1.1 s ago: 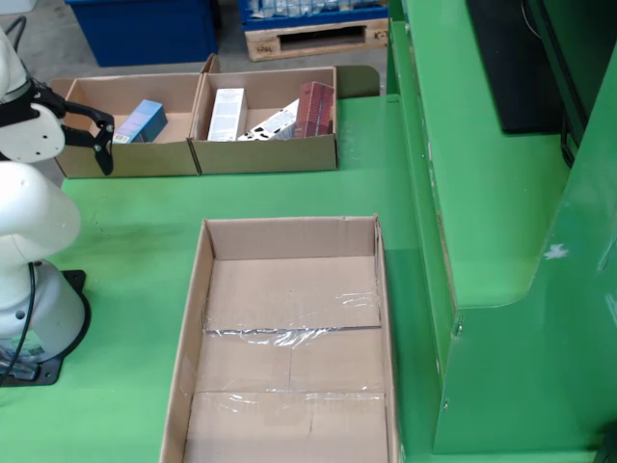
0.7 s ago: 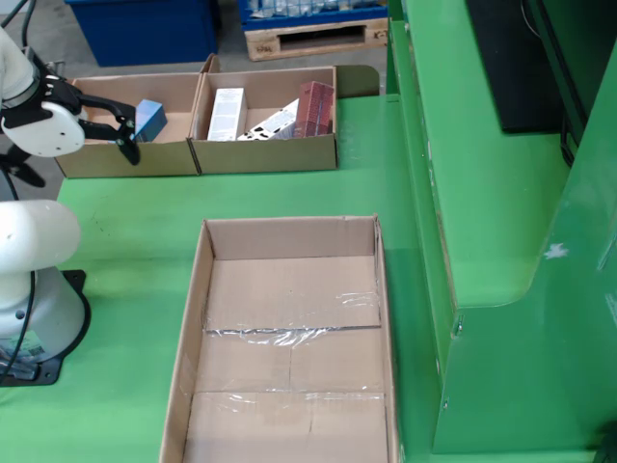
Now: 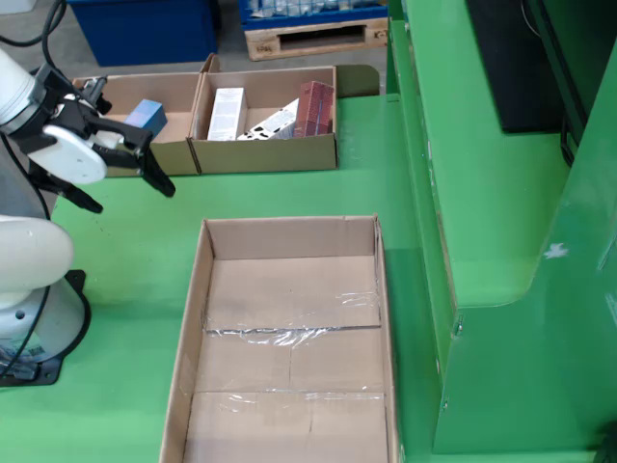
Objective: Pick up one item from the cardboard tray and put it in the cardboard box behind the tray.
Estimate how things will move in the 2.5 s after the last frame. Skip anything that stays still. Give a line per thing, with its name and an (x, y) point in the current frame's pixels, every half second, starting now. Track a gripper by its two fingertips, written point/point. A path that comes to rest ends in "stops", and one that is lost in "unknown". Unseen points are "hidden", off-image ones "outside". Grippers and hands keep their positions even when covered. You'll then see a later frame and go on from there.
robot's right gripper: (97, 208)/(164, 199) (92, 231)/(153, 229) (83, 244)/(143, 246) (80, 224)/(139, 235) (75, 202)/(134, 223) (74, 198)/(132, 221)

